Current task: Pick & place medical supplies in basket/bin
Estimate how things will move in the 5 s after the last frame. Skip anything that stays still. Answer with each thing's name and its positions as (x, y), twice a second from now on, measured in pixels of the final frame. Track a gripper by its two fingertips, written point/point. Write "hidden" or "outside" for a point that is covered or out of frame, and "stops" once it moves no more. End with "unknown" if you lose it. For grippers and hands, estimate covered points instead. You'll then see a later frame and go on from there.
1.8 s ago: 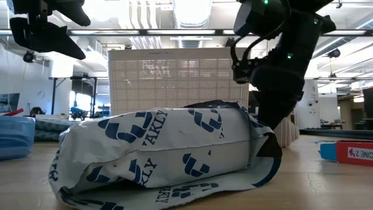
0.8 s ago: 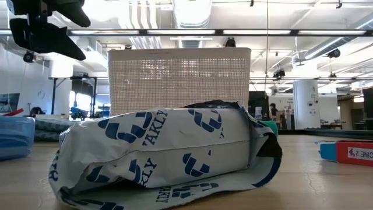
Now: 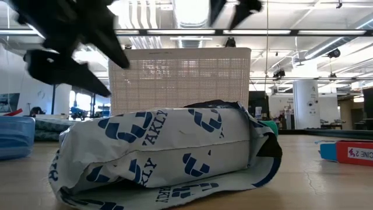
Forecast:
slim red package: hidden hidden hidden hidden (95, 37) (114, 0) hidden hidden hidden hidden hidden
robot's left gripper: (110, 92)/(128, 70) (150, 111)/(170, 94) (145, 138)/(167, 136) (127, 135)/(137, 139) (83, 43)/(86, 41) (117, 7)/(119, 5) (146, 40)/(155, 37) (147, 11)/outside (131, 12)/outside (124, 35)/(136, 17) (124, 35)/(136, 19)
robot's right gripper: (213, 28)/(230, 33) (253, 27)/(276, 31) (274, 38)/(299, 41) (271, 38)/(295, 40) (263, 34)/(286, 39) (267, 33)/(284, 41) (325, 62)/(325, 68) (302, 107)/(298, 105) (277, 123)/(268, 116) (263, 131)/(259, 128) (268, 142)/(268, 138)

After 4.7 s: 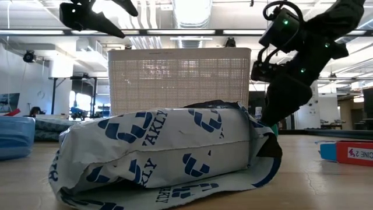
green bandage roll: (265, 130) (263, 130) (240, 83) (218, 37) (208, 16) (210, 40) hidden hidden hidden hidden hidden
robot's left gripper: (124, 35)/(136, 18) (124, 36)/(136, 19) (124, 36)/(136, 19) (123, 37)/(136, 21) (125, 36)/(137, 18) (126, 32)/(137, 9) (130, 44)/(142, 23) (128, 54)/(141, 32) (118, 43)/(128, 14) (106, 67)/(117, 46) (93, 97)/(107, 80)
robot's right gripper: (258, 132)/(258, 131) (267, 141)/(267, 139) (261, 142)/(263, 141) (229, 97)/(232, 103) (191, 1)/(197, 8) (199, 41)/(210, 43) (244, 23)/(248, 33) (339, 25)/(335, 50) (238, 81)/(247, 87) (218, 111)/(224, 112) (209, 137)/(216, 134)

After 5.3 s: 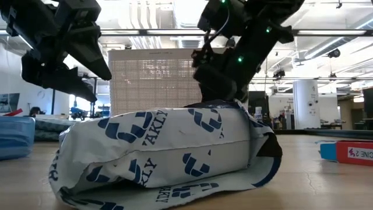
robot's left gripper: (94, 96)/(108, 79) (94, 97)/(108, 79) (95, 96)/(109, 77) (96, 94)/(111, 74) (97, 94)/(111, 74) (97, 94)/(111, 74) (97, 93)/(112, 73) (110, 71)/(119, 42) (104, 59)/(110, 25) (104, 68)/(112, 38) (126, 77)/(138, 56)
robot's right gripper: (198, 129)/(206, 127) (179, 136)/(189, 134) (163, 127)/(169, 127) (164, 118)/(169, 118) (167, 129)/(182, 126) (161, 146)/(174, 141) (163, 140)/(165, 140) (167, 16)/(171, 17) (193, 43)/(205, 46) (200, 35)/(212, 40) (247, 65)/(262, 74)

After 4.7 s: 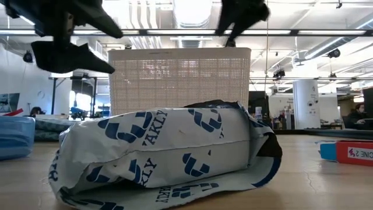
orange pill bottle with white cap: hidden hidden hidden hidden hidden hidden hidden (180, 93) (173, 72) hidden hidden
robot's left gripper: (111, 68)/(120, 39) (131, 81)/(144, 62) (117, 85)/(129, 64) (113, 86)/(126, 64) (112, 88)/(126, 66) (112, 88)/(125, 66) (112, 89)/(125, 67) (110, 88)/(123, 66) (107, 87)/(119, 64) stops
robot's right gripper: (220, 36)/(230, 41) (245, 97)/(268, 103) (214, 86)/(221, 91) (218, 121)/(222, 116) (209, 124)/(211, 114) (211, 144)/(216, 135) (204, 137)/(210, 135) (181, 98)/(187, 100) (150, 29)/(158, 35) (183, 24)/(190, 25) (188, 30)/(201, 31)

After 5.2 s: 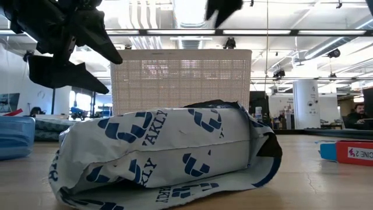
red and blue medicine box: (353, 152) (353, 152) (350, 152) (336, 151) hidden hidden hidden hidden hidden hidden hidden
white and red packet: hidden hidden hidden hidden hidden hidden hidden hidden hidden (162, 107) (176, 56)
white Vakly bag with blue logos: (165, 153) (165, 153) (165, 153) (165, 153) (165, 153) (165, 153) (157, 152) (115, 155) (103, 156) stops
robot's left gripper: (106, 88)/(119, 63) (104, 87)/(117, 62) (72, 77)/(75, 42) (77, 65)/(82, 25) (108, 55)/(119, 18) (130, 95)/(150, 64) (132, 124)/(158, 105) (121, 143)/(145, 128) (122, 142)/(145, 127) (126, 127)/(147, 110) (144, 49)/(158, 23)
robot's right gripper: (207, 22)/(215, 29) outside/(308, 22) outside outside (270, 111)/(295, 146) (219, 105)/(244, 130) (185, 125)/(213, 150) (149, 129)/(179, 157) (165, 145)/(172, 151) (167, 130)/(167, 130) (188, 56)/(188, 56)

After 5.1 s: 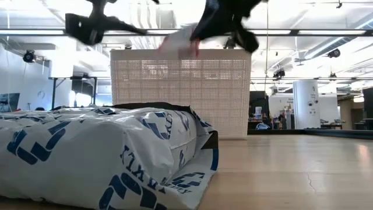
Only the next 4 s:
white and red packet: (180, 43) (195, 33) hidden hidden hidden hidden hidden hidden hidden
white Vakly bag with blue logos: (103, 156) (103, 156) (103, 156) (103, 156) (103, 156) (104, 155) (118, 153) (149, 147) (144, 133)
robot's left gripper: (144, 33)/(156, 8) (144, 1)/outside (107, 19)/outside (44, 10)/outside outside outside outside/(4, 146) (63, 168)/(91, 146) (79, 163)/(107, 143)
robot's right gripper: (192, 42)/(192, 42) (204, 30)/(204, 30) (201, 52)/(210, 58) outside/(196, 10) (185, 31)/(188, 62) (147, 81)/(155, 119) (140, 97)/(148, 132) (152, 111)/(161, 155) (136, 78)/(143, 118)

